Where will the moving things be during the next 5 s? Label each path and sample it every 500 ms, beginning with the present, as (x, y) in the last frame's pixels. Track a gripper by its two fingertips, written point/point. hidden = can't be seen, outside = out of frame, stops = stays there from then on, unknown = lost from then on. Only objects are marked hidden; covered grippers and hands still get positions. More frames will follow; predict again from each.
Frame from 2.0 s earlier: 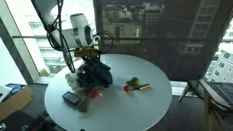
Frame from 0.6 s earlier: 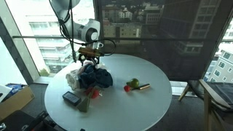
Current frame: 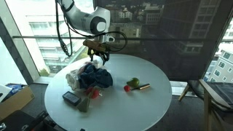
dark blue cloth: (95, 77) (95, 77) (95, 77) (94, 77) (91, 76) (89, 75) stops
gripper: (103, 65)/(92, 62) (108, 76)/(99, 70) (110, 80)/(102, 74) (104, 77)/(101, 74) (96, 70)/(95, 69) (85, 66)/(84, 65) (81, 68)/(80, 68) (86, 66)/(85, 66) (90, 73)/(89, 73) (91, 72)/(87, 72) (91, 61)/(80, 60)

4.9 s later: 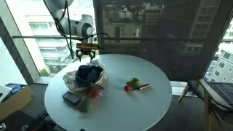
gripper: (91, 62)/(81, 62) (97, 61)/(85, 62) (100, 74)/(88, 75) (97, 78)/(85, 79) (89, 79)/(85, 78) (84, 73)/(84, 73) (82, 66)/(82, 66) (88, 70)/(88, 70) (88, 73)/(87, 73) (87, 76)/(84, 76) (90, 67)/(81, 69)

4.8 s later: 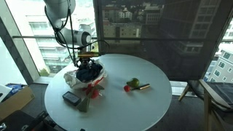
dark blue cloth: (89, 72) (89, 72) (89, 72) (89, 72) (89, 72) (89, 72) (89, 72) (90, 72) (91, 71) (94, 69) (97, 69)
white and red plastic bag: (86, 76) (86, 76) (86, 76) (86, 76) (86, 76) (86, 76) (86, 76) (87, 76) (90, 74) (96, 70) (102, 68)
gripper: (89, 71)/(82, 72) (91, 62)/(81, 65) (102, 54)/(93, 59) (108, 54)/(100, 59) (106, 56)/(97, 61) (105, 62)/(97, 66) (105, 66)/(99, 70) (105, 66)/(104, 67) (109, 59)/(108, 60) (112, 47)/(111, 48) (112, 44)/(111, 46)

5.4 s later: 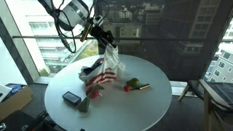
gripper: (116, 48)/(114, 51) (109, 38)/(102, 44) (100, 42)/(91, 46) (95, 55)/(84, 56) (88, 66)/(76, 65) (87, 74)/(76, 71) (87, 75)/(82, 74) (84, 77)/(82, 77) (80, 60)/(79, 59) (82, 52)/(81, 52) (82, 51)/(81, 51)

